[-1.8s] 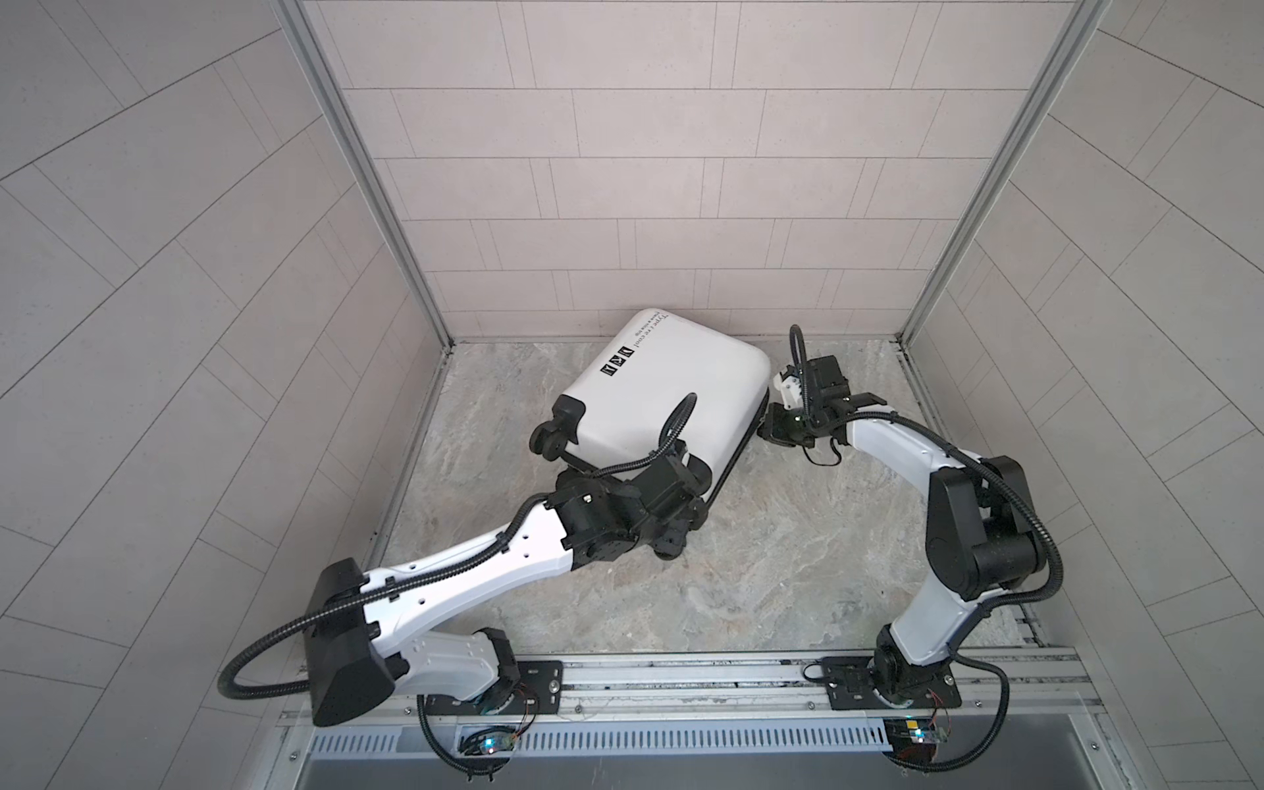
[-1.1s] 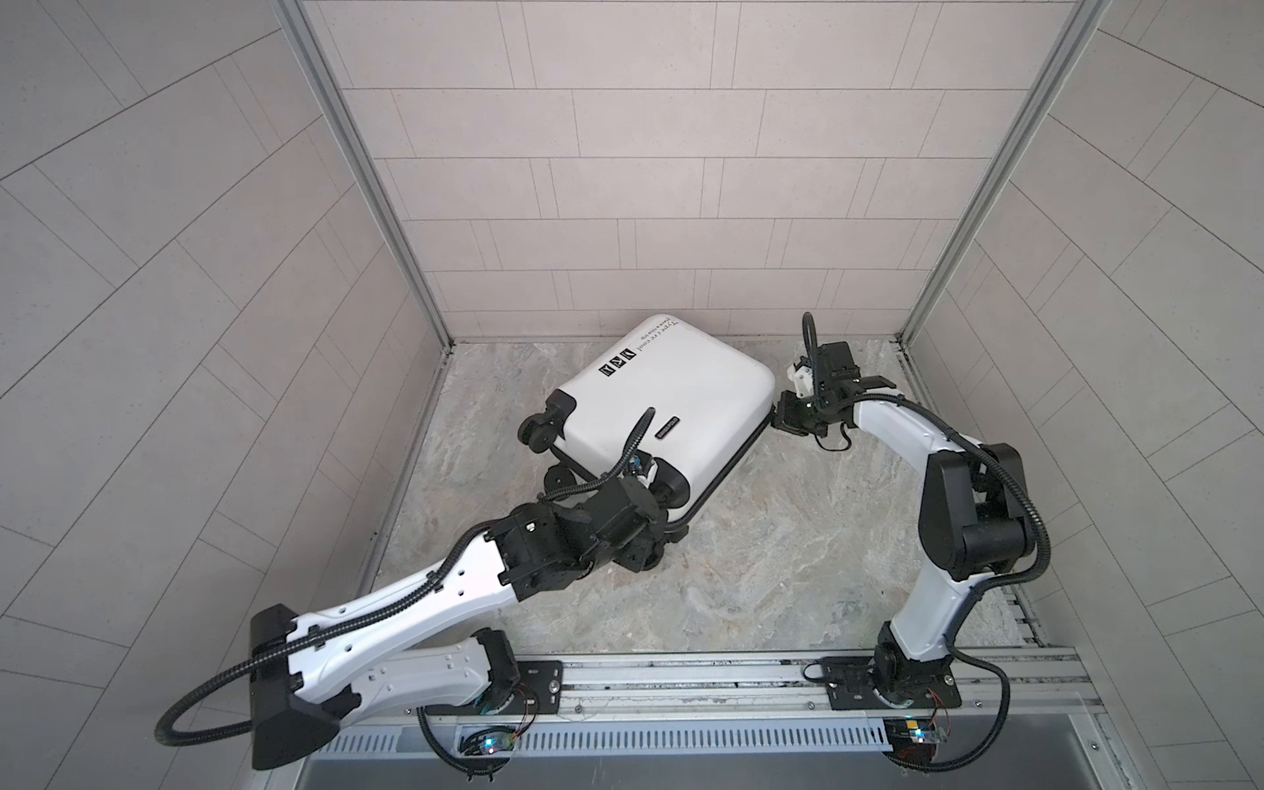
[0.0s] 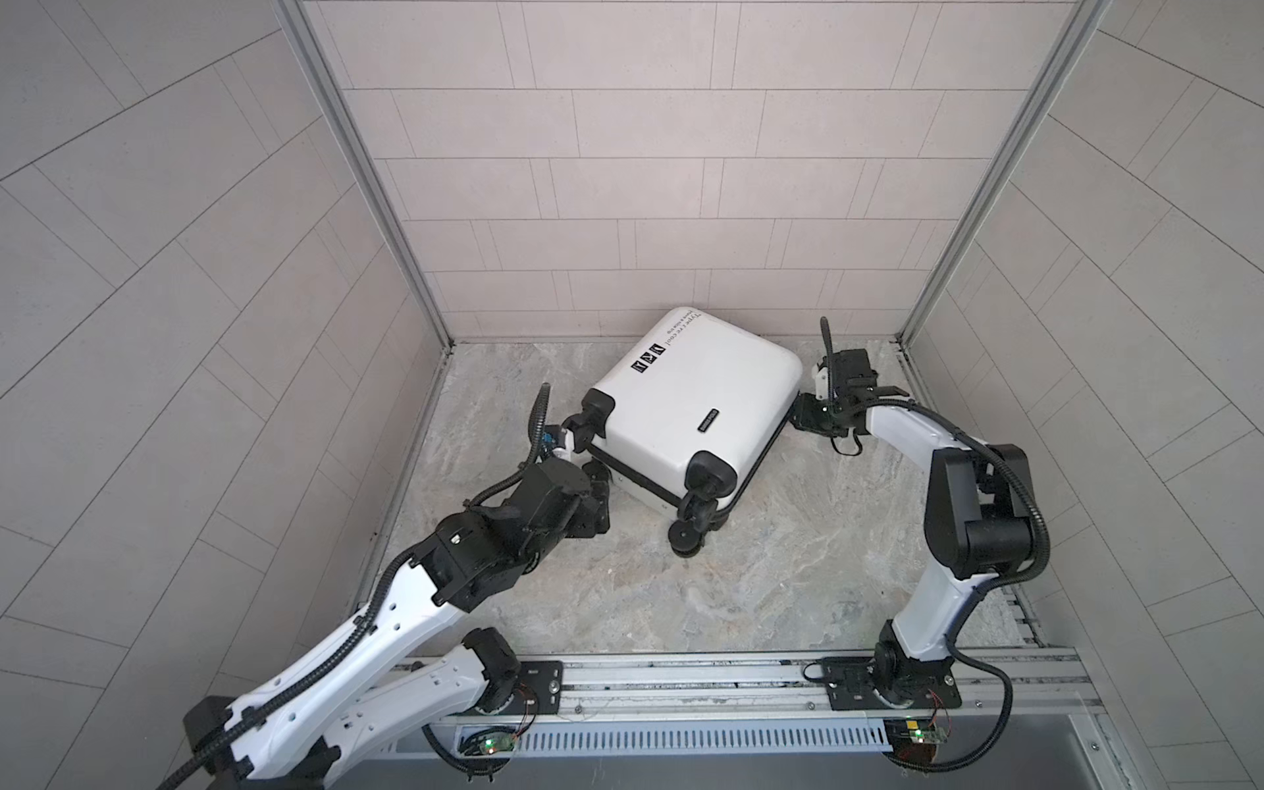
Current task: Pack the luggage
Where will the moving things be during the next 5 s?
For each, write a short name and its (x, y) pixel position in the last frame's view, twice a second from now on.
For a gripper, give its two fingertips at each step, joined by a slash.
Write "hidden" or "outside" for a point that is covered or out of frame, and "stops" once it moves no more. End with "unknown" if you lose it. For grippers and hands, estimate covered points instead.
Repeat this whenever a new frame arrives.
white wheeled suitcase: (693, 415) (693, 415) (693, 415) (684, 421) (662, 436) (674, 429) (707, 433) (707, 433) (707, 433) (699, 434) (692, 430)
left gripper: (602, 470)/(598, 480) (626, 462)/(626, 472) (632, 434)/(632, 444) (615, 422)/(617, 432) (594, 408)/(598, 418) (613, 364)/(615, 374) (656, 349)/(656, 359) (624, 435)/(626, 445) (634, 479)/(634, 489) (614, 473)/(616, 482) (605, 434)/(607, 442)
right gripper: (792, 409)/(792, 417) (802, 387)/(804, 395) (778, 338)/(780, 346) (757, 350)/(759, 356) (741, 392)/(743, 398) (751, 431)/(753, 439) (782, 435)/(784, 443) (782, 361)/(784, 369) (765, 346)/(767, 352) (759, 366)/(761, 372) (757, 403)/(759, 409)

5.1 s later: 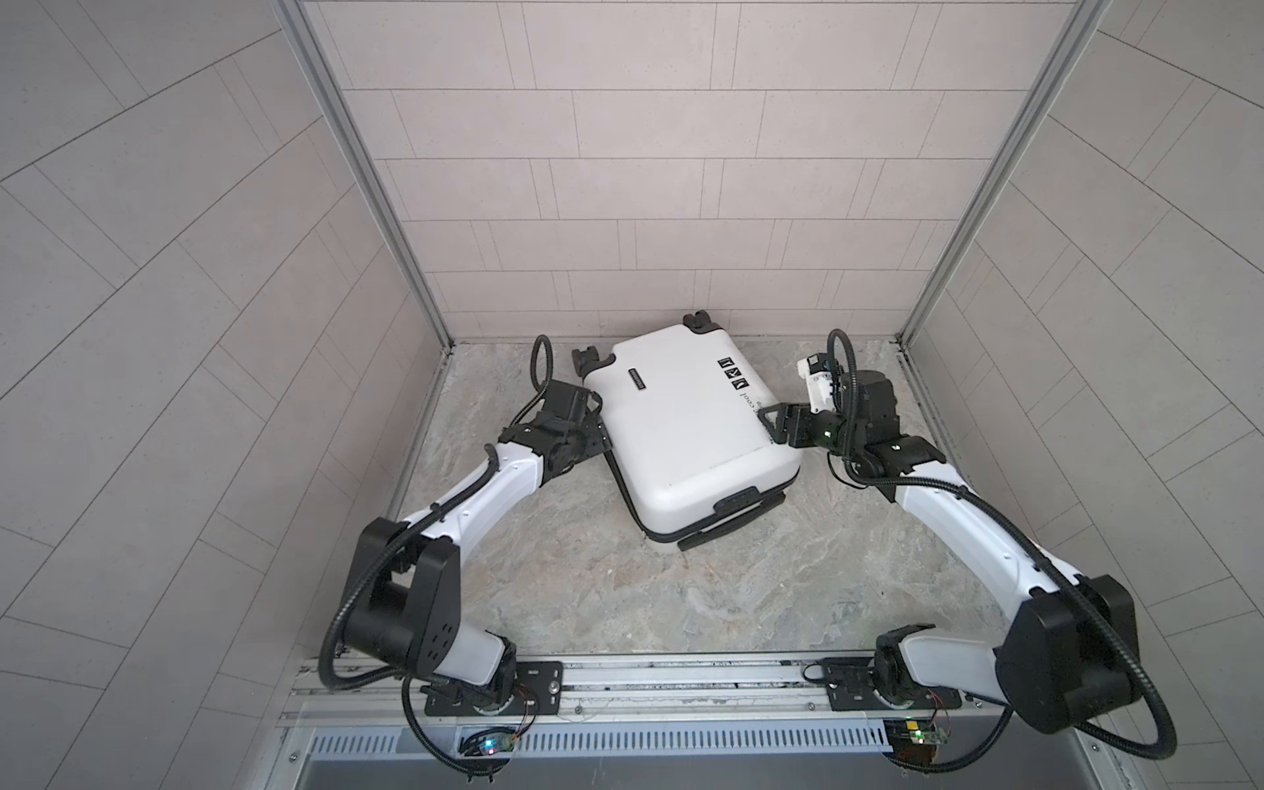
white wheeled suitcase: (691, 429) (719, 423) (719, 423) (719, 423) (721, 416) (725, 404) stops
left gripper: (604, 425)/(606, 433) (634, 401)/(634, 409) (632, 419)/(632, 427) (640, 496)/(638, 504) (664, 493)/(662, 499) (670, 492)/(668, 498) (655, 513)/(654, 517) (659, 495)/(661, 498) (655, 489)/(659, 493) stops
right gripper: (756, 411)/(758, 417) (774, 429)/(776, 436) (774, 434)/(776, 442) (737, 510)/(739, 517) (741, 498)/(743, 506) (758, 474)/(760, 482) (770, 466)/(772, 474) (770, 466)/(772, 474) (767, 468)/(769, 475) (758, 475)/(760, 482) (701, 490)/(703, 498)

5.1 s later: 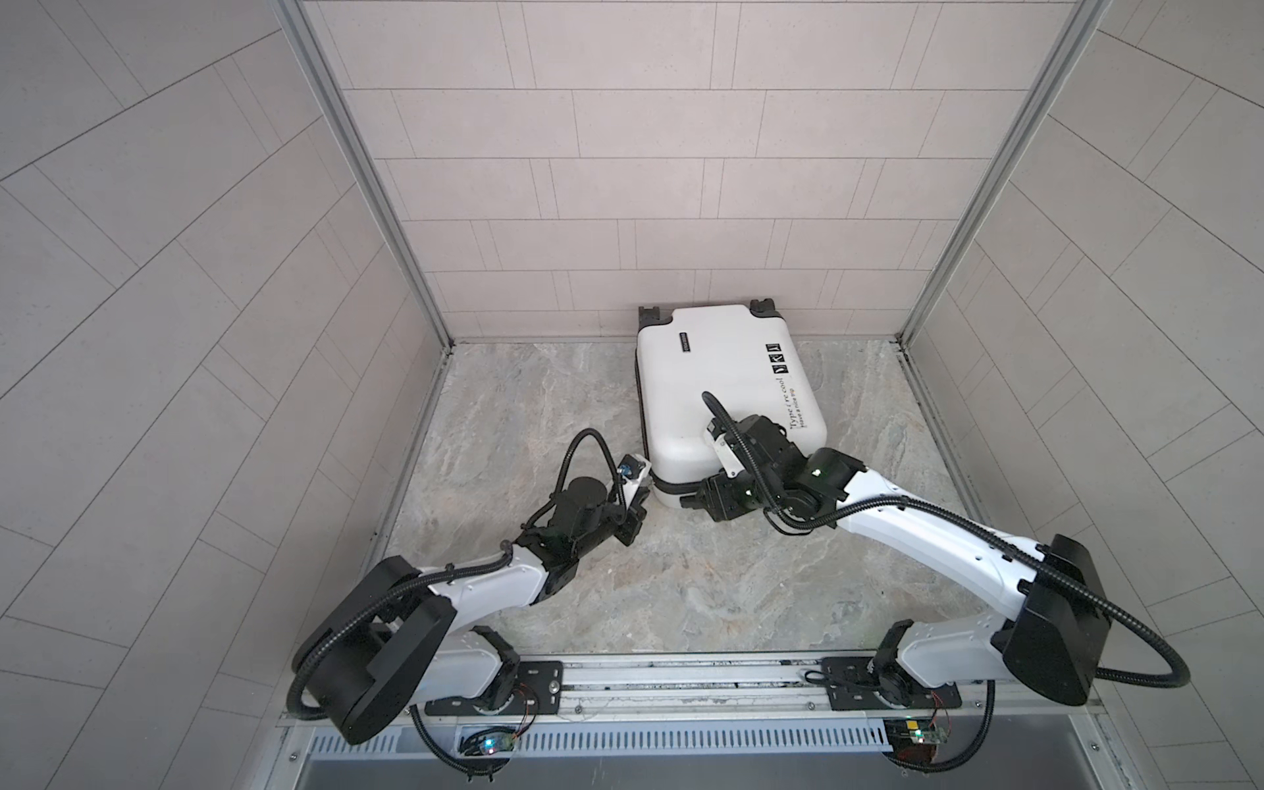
white wheeled suitcase: (725, 401) (725, 401) (725, 401) (724, 401) (723, 401) (721, 401) (704, 406) (680, 414) (672, 419) stops
left gripper: (648, 486)/(652, 490) (656, 492)/(660, 496) (668, 495)/(672, 499) (675, 498)/(678, 502) (672, 498)/(676, 502) (670, 498)/(674, 502) (686, 499)/(690, 503) (716, 507)/(720, 511) (749, 512)/(753, 515) (754, 516)/(764, 521) (733, 541)/(772, 549)
right gripper: (687, 494)/(689, 502) (675, 488)/(677, 496) (703, 471)/(705, 478) (734, 456)/(736, 464) (773, 445)/(774, 453) (812, 434)/(813, 442) (801, 440)/(801, 448) (775, 450)/(775, 458) (766, 456)/(766, 464) (771, 458)/(771, 466) (774, 466)/(774, 474)

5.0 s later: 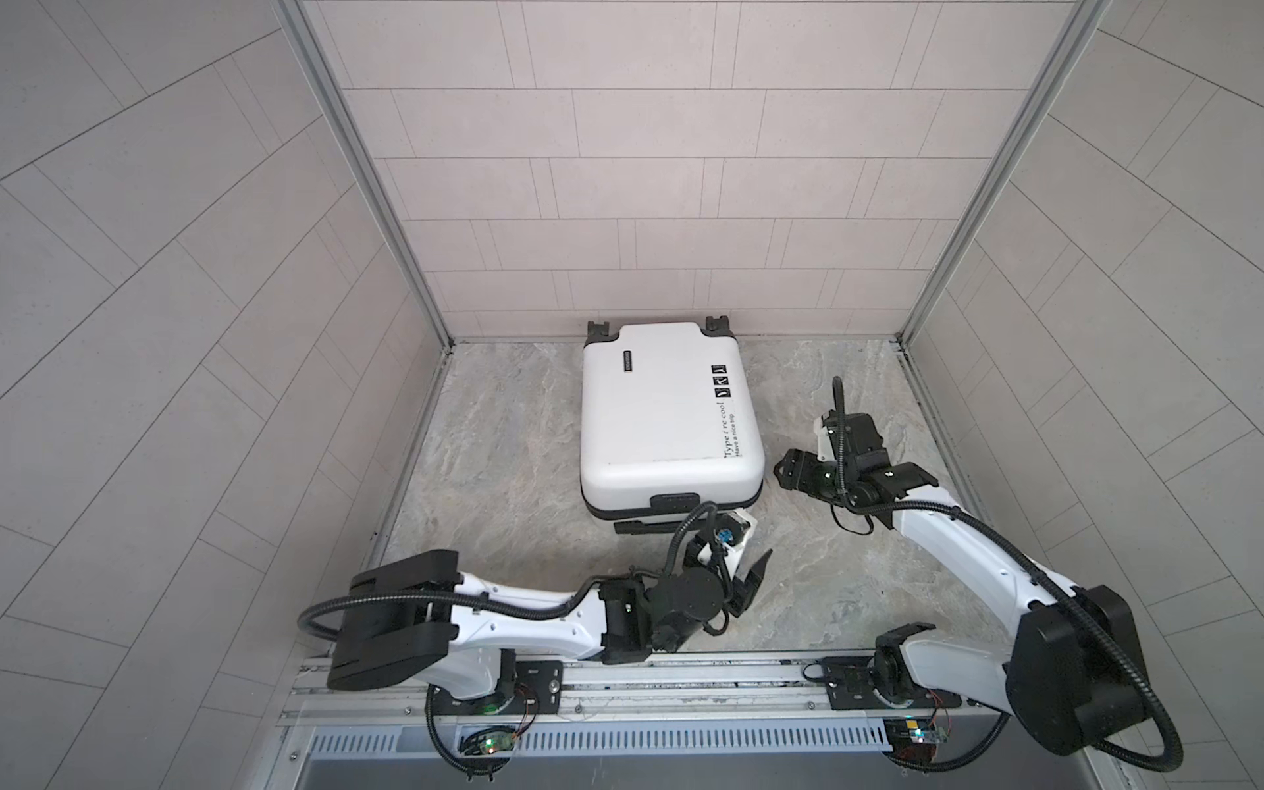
left gripper: (733, 541)/(772, 549) (659, 522)/(704, 529) (651, 497)/(662, 499) (652, 481)/(664, 483) (646, 494)/(655, 497) (639, 507)/(646, 511) (642, 508)/(648, 512) (648, 511)/(654, 513) (648, 497)/(654, 498) (650, 484)/(656, 486) (652, 484)/(658, 486)
right gripper: (774, 466)/(774, 474) (779, 478)/(780, 486) (762, 495)/(764, 503) (755, 489)/(757, 497) (758, 477)/(759, 485) (762, 465)/(762, 473) (735, 472)/(737, 478) stops

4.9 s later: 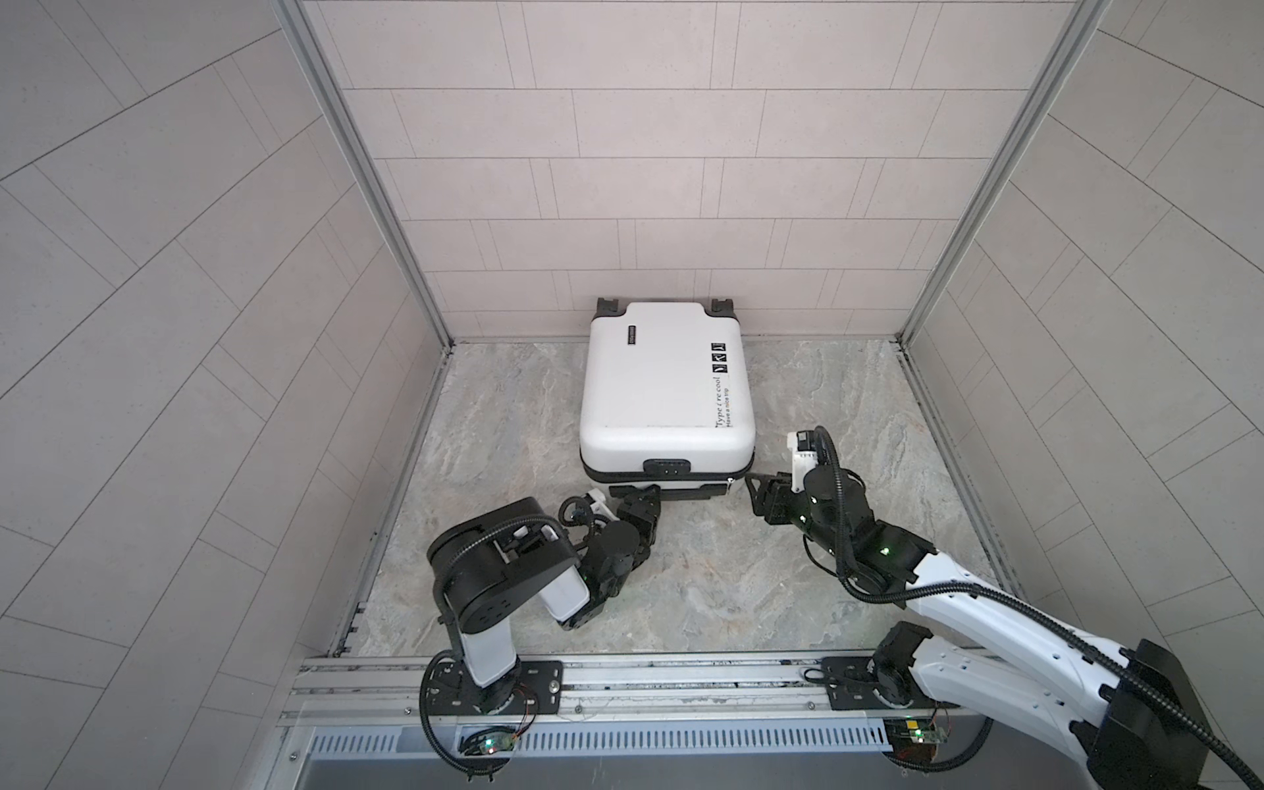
left gripper: (652, 484)/(658, 486) (655, 484)/(661, 486) (656, 484)/(662, 486) (656, 484)/(662, 486) (656, 484)/(662, 486) (656, 484)/(662, 486) (655, 485)/(661, 487) (654, 488)/(660, 490) (654, 487)/(660, 489) (656, 488)/(665, 489) (666, 496)/(690, 496)
right gripper: (743, 474)/(745, 478) (734, 490)/(735, 496) (728, 487)/(728, 493) (725, 488)/(724, 494) (724, 488)/(722, 493) (731, 480)/(729, 483) (741, 476)/(739, 480) (751, 466)/(749, 470) (754, 461)/(752, 466) (760, 455)/(759, 463) (778, 451)/(782, 466)

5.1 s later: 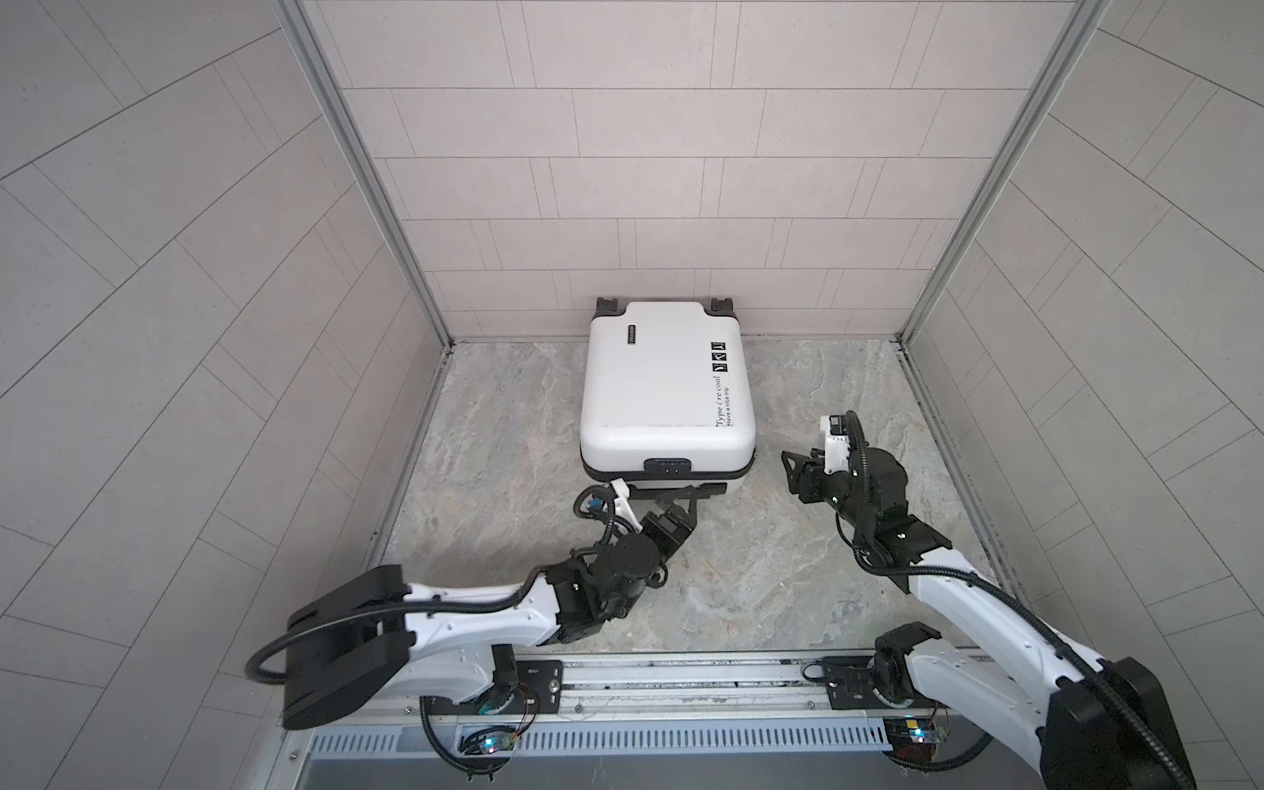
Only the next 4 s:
left gripper: (668, 498)/(695, 498) (610, 429)/(654, 421) (493, 415)/(539, 408) (470, 462)/(537, 456) (472, 453)/(537, 448) (476, 450)/(538, 446) stops
right gripper: (782, 450)/(786, 466) (812, 417)/(826, 431) (823, 399)/(868, 401) (836, 445)/(908, 456) (825, 444)/(895, 452) (817, 441)/(887, 446) stops

